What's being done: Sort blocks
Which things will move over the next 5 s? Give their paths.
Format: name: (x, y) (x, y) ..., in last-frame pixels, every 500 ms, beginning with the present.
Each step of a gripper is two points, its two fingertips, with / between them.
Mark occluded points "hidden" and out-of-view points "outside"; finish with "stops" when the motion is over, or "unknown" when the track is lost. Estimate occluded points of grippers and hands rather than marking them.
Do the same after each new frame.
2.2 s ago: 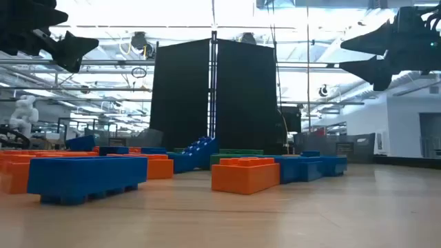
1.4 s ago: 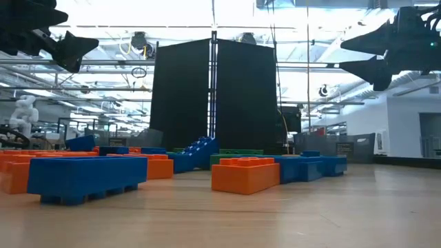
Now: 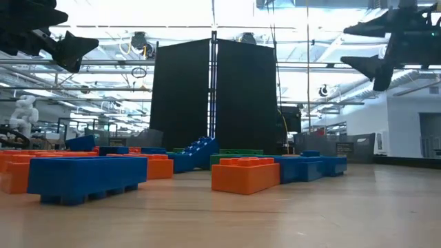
green block: (252, 154) (252, 154) (252, 154) (252, 154) (252, 154) (252, 154) (252, 154) (262, 135) (283, 94) (315, 103) hidden
robot's left gripper: (97, 44)/(66, 19) (101, 25)/outside (106, 11)/outside (108, 27)/outside (108, 30)/outside (109, 36)/(104, 4) (109, 37)/(104, 5) (110, 39)/(105, 8) (110, 47)/(107, 16) (108, 66)/(110, 38) (108, 66)/(110, 37)
robot's right gripper: (343, 31)/(341, 57) (356, 7)/(345, 40) outside (269, 29)/(277, 42) (261, 120)/(270, 116) (249, 135)/(262, 134) (251, 152)/(264, 149) (259, 162)/(262, 161) (292, 97)/(296, 97) (319, 107)/(322, 106) (307, 115)/(318, 114)

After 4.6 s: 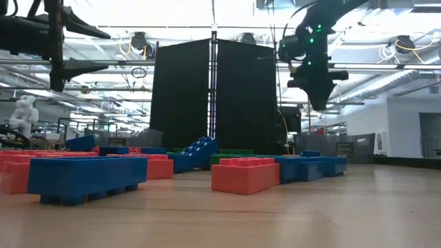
green block: hidden hidden hidden hidden hidden hidden (236, 102) (291, 92) hidden hidden hidden
robot's right gripper: (318, 111)/(324, 109) (290, 105)/(301, 107) (210, 92)/(217, 98) (196, 132)/(205, 134) (202, 162)/(211, 159) (209, 158)/(213, 157) (247, 94)/(250, 95) (319, 106)/(325, 106) (330, 130)/(337, 130) (326, 135)/(343, 133) (300, 92)/(307, 101)

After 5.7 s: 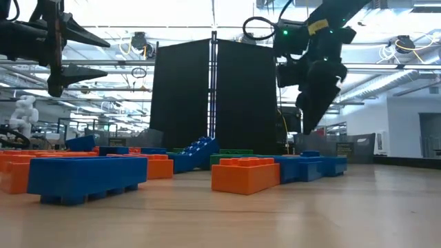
green block: hidden hidden hidden (294, 159) (289, 149) (292, 125) (311, 114) (321, 127) hidden hidden hidden
robot's right gripper: (313, 133)/(309, 137) (315, 149)/(311, 151) (317, 164)/(314, 164) (309, 168)/(306, 167) (309, 166)/(308, 166) (301, 117)/(306, 117) (322, 113)/(329, 112) (328, 133)/(334, 132) (317, 137)/(329, 135) (288, 95)/(297, 104) (309, 68)/(298, 80)

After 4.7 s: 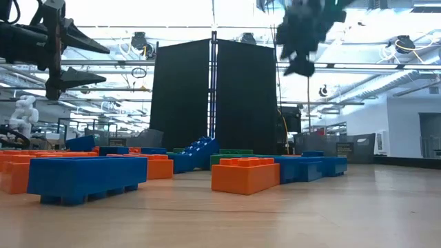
blue block: (326, 166) (326, 166) (326, 166) (326, 166) (340, 163) (388, 45) hidden hidden hidden hidden hidden
robot's left gripper: (106, 78)/(109, 52) (106, 79)/(109, 53) (106, 80)/(109, 54) (106, 81)/(109, 54) (105, 81)/(109, 54) (105, 81)/(109, 55) (105, 83)/(109, 57) (105, 83)/(109, 57) (104, 85)/(109, 59) (103, 88)/(108, 63) (102, 91)/(107, 67)
robot's right gripper: (281, 56)/(282, 72) (329, 93)/(313, 104) (346, 123)/(315, 130) (350, 180)/(319, 176) (330, 166)/(320, 165) (387, 45)/(379, 55) outside outside outside (359, 22)/(340, 38) (324, 120)/(318, 121)

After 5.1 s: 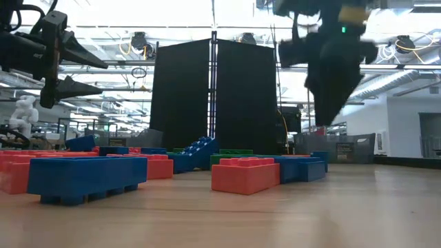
robot's right gripper: (326, 133)/(322, 133) (316, 154)/(318, 153) (319, 165)/(320, 164) (321, 162)/(321, 162) (336, 51)/(335, 64) outside outside outside outside (320, 17)/(311, 33) (324, 89)/(295, 95)

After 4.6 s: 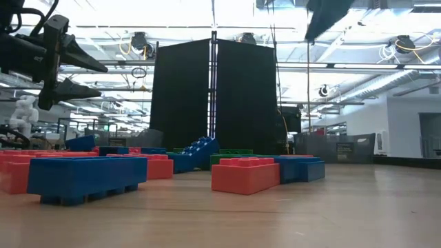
blue block: (303, 169) (303, 169) (303, 169) (303, 169) (304, 169) (292, 168) (295, 167) (317, 167) (322, 167) (322, 167) (317, 133)
robot's right gripper: (318, 36)/(307, 49) (332, 108)/(299, 112) (317, 143)/(285, 142) (319, 156)/(285, 154) (323, 170)/(291, 166) (283, 158)/(266, 153) (307, 167)/(286, 164) (333, 158)/(315, 158) (320, 135)/(309, 134) (331, 185)/(322, 178) (321, 167)/(316, 166)

